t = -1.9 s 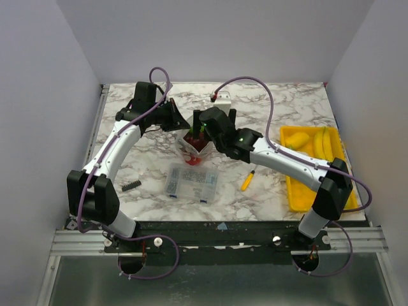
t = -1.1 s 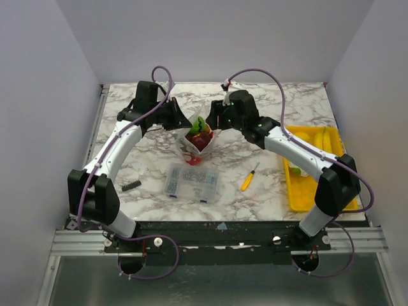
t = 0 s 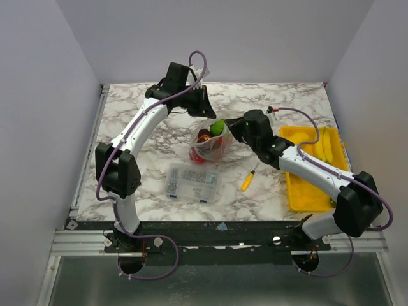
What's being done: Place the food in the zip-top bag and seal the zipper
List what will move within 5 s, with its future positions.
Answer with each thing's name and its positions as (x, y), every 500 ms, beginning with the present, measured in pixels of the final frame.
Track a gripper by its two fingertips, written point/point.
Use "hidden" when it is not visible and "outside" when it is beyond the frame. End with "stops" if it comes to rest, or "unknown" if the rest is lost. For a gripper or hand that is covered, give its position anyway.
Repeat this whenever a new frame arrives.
clear zip-top bag with food: (211, 140) (211, 140) (211, 142) (210, 142) (211, 143) (212, 144) (214, 146) (218, 147) stops
robot's left gripper: (215, 116)/(216, 116) (216, 129)/(226, 133) (212, 122)/(227, 130) (214, 123)/(229, 133) (218, 129)/(224, 132) (222, 130)/(222, 130) (222, 133)/(222, 133) (224, 131)/(225, 131) (223, 129)/(233, 137) (229, 123)/(232, 127) (227, 124)/(227, 124)
robot's right gripper: (226, 121)/(226, 121) (228, 122)/(228, 122) (228, 123)/(228, 123) (227, 123)/(227, 123) (226, 119)/(228, 125) (243, 110)/(257, 112) (243, 127)/(250, 119) (238, 127)/(244, 117) (239, 123)/(240, 121) (239, 121)/(241, 119) (245, 120)/(260, 106)

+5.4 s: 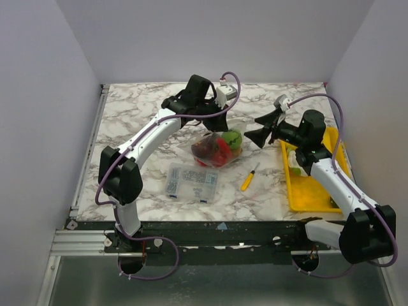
robot's left gripper: (227, 129)/(227, 129) (229, 132)/(230, 133) (235, 129)/(238, 135) (236, 131)/(237, 131) (236, 131)/(237, 132) (237, 132)/(237, 132) (237, 132)/(237, 133) (237, 134)/(237, 134) (237, 134)/(237, 135) (237, 138)/(237, 139) (234, 139)/(234, 139)
robot's right gripper: (245, 132)/(254, 120) (242, 131)/(245, 125) (240, 126)/(240, 125) (246, 129)/(250, 121) (246, 126)/(249, 120) (246, 124)/(246, 122) (245, 125)/(246, 123) (245, 128)/(246, 124) (245, 126)/(245, 126) (238, 128)/(238, 128) (236, 129)/(236, 129)

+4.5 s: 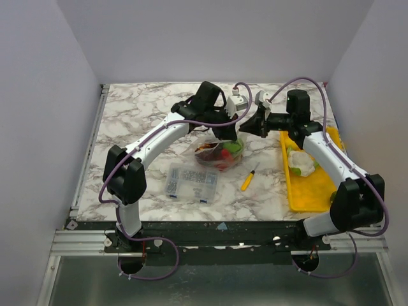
robot's left gripper: (237, 138)/(237, 138) (234, 139)/(234, 139) (232, 139)/(232, 139) (233, 138)/(233, 138) (233, 138)/(233, 139) (233, 138)/(233, 139) (231, 133)/(235, 140) (237, 122)/(242, 132) (240, 125)/(243, 131) (241, 125)/(243, 129) (241, 124)/(242, 126)
robot's right gripper: (239, 128)/(239, 128) (236, 129)/(236, 129) (232, 136)/(232, 136) (232, 138)/(235, 130) (244, 134)/(246, 130) (244, 134)/(244, 133) (242, 133)/(242, 133) (242, 129)/(242, 129) (243, 129)/(243, 129) (242, 128)/(242, 128) (243, 124)/(243, 124)

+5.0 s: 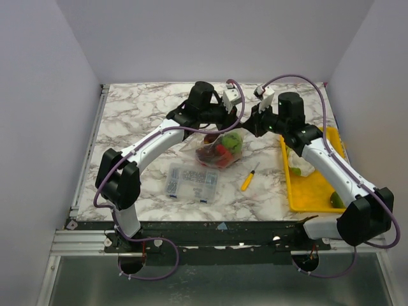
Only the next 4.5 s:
clear zip-top bag with food: (219, 149) (223, 145) (224, 143) (226, 140) (228, 137) (230, 134) stops
robot's left gripper: (241, 124)/(242, 125) (239, 121)/(241, 123) (229, 124)/(230, 125) (213, 127)/(215, 128) (199, 127)/(201, 128) (180, 121)/(195, 126) (172, 133)/(188, 138) (160, 123)/(181, 131) (127, 111)/(156, 120) unknown
robot's right gripper: (243, 124)/(243, 124) (249, 118)/(249, 118) (257, 116)/(257, 116) (259, 114)/(259, 114) (263, 112)/(263, 112) (263, 108)/(263, 108) (257, 105)/(261, 106) (263, 101)/(284, 104) (300, 112)/(326, 116) unknown

